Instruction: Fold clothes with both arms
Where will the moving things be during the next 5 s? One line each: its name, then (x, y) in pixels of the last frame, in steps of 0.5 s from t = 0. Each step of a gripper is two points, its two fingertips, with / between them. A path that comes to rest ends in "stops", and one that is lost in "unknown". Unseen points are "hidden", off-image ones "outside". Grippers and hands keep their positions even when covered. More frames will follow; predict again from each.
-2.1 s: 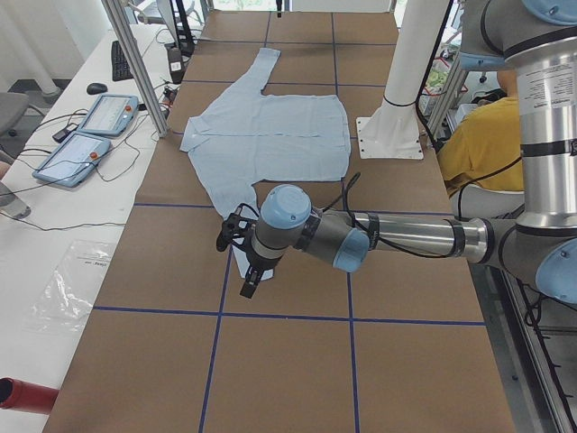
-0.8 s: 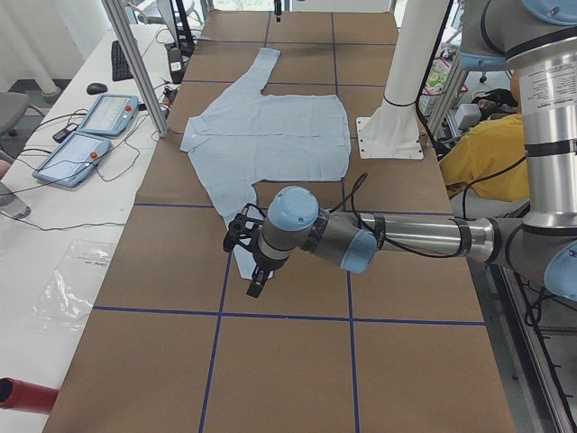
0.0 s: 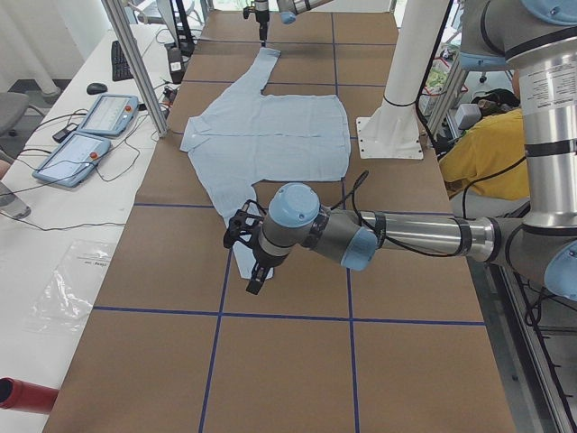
robot's left gripper: (252, 287)/(265, 257) (252, 289)/(265, 259) (252, 290)/(265, 260) (252, 290)/(265, 260) (252, 288)/(265, 258) (250, 283)/(263, 253) (247, 275)/(262, 246) (248, 271)/(263, 242) (249, 273)/(264, 244) (250, 278)/(264, 249) (253, 278)/(267, 249)
robot's right gripper: (264, 47)/(266, 41) (264, 50)/(265, 44) (264, 51)/(266, 46) (262, 52)/(262, 52) (259, 51)/(260, 51) (255, 74)/(255, 74) (232, 103)/(232, 103) (226, 122)/(226, 122) (229, 131)/(230, 131) (234, 137)/(234, 137) (231, 145)/(243, 143)

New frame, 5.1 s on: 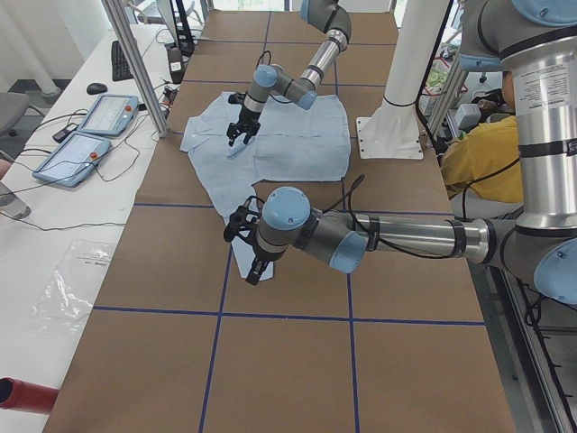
robot's left gripper: (253, 277)/(268, 249) (252, 268)/(263, 241) (240, 275)/(247, 248) (234, 274)/(243, 251) (235, 287)/(245, 262) (242, 284)/(251, 260) (251, 280)/(260, 258) (254, 282)/(261, 262) (257, 273)/(259, 267) (252, 249)/(252, 249) (240, 200)/(240, 200)
robot's right gripper: (231, 145)/(244, 143) (228, 140)/(244, 138) (226, 118)/(240, 116) (226, 110)/(240, 108) (226, 110)/(240, 107) (227, 110)/(240, 107) (228, 110)/(241, 108) (228, 110)/(241, 108) (229, 111)/(243, 109) (231, 113)/(244, 110) (233, 107)/(245, 104)

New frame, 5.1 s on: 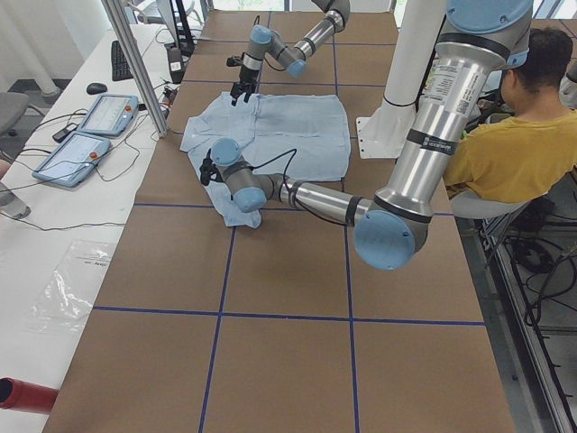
robot's left gripper: (241, 193)/(241, 192) (241, 147)/(241, 147) (236, 116)/(236, 116) (245, 106)/(245, 106) (250, 102)/(250, 101) (258, 99)/(258, 95) (262, 102)/(262, 86) (266, 112)/(267, 96) (274, 135)/(275, 118) (269, 142)/(271, 126) (269, 148)/(271, 131)
robot's right gripper: (234, 106)/(245, 103) (237, 94)/(247, 91) (239, 91)/(248, 89) (239, 90)/(248, 87) (240, 83)/(248, 79) (240, 80)/(249, 76) (240, 80)/(248, 76) (250, 83)/(259, 80) (278, 85)/(286, 81) (302, 82)/(310, 76) (322, 89)/(330, 83)

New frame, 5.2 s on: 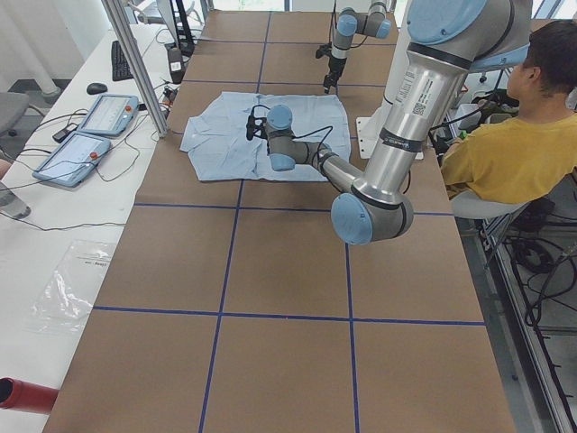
robot's left gripper: (269, 150)/(271, 133) (270, 153)/(272, 136) (270, 154)/(272, 137) (271, 154)/(272, 136) (271, 153)/(272, 135) (276, 159)/(276, 140) (296, 179)/(293, 161) (317, 181)/(311, 165) (331, 175)/(325, 163) (339, 180)/(333, 169) (339, 180)/(334, 172)

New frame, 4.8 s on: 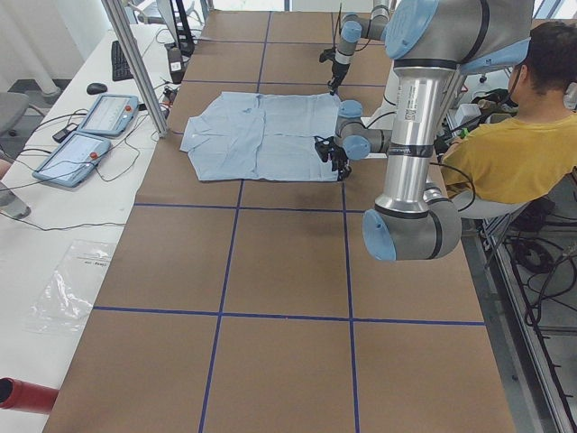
light blue shirt: (268, 138) (268, 138) (268, 137) (267, 131) (254, 132) (243, 134) (239, 135) (236, 137) stops
robot's left gripper: (339, 180)/(334, 171) (339, 179)/(336, 175) (340, 174)/(340, 174) (337, 147)/(337, 147) (295, 129)/(295, 128) (270, 126)/(270, 126) (239, 144)/(239, 144) (216, 158)/(216, 158) (206, 168)/(206, 167) stops
robot's right gripper: (332, 95)/(332, 95) (332, 95)/(332, 95) (331, 94)/(331, 94) (323, 76)/(323, 76) (302, 66)/(302, 66) (281, 66)/(281, 66) (253, 75)/(253, 75) (232, 84)/(232, 84) (227, 87)/(227, 87) stops

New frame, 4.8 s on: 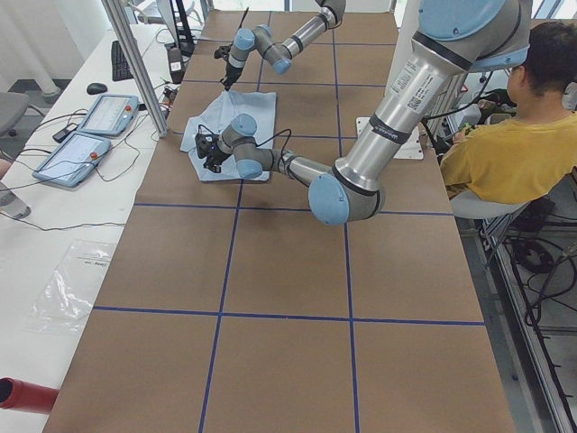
light blue shirt: (233, 138) (233, 138) (233, 138) (233, 138) (233, 138) (233, 137) (234, 136) (261, 127) (290, 117) (298, 117) (306, 116)
robot's left gripper: (206, 168)/(206, 168) (207, 174)/(206, 165) (207, 174)/(207, 162) (208, 173)/(208, 161) (208, 173)/(208, 161) (209, 172)/(209, 161) (211, 174)/(211, 162) (213, 167)/(214, 155) (226, 166)/(226, 154) (263, 164)/(261, 151) (300, 153)/(295, 139)
robot's right gripper: (227, 90)/(227, 90) (226, 89)/(234, 84) (253, 82)/(264, 78) (267, 91)/(279, 88) (272, 96)/(280, 93) (274, 96)/(277, 95) (278, 91)/(278, 91) (317, 84)/(317, 84) (360, 83)/(360, 83) (370, 85)/(372, 83) (338, 84)/(347, 76)

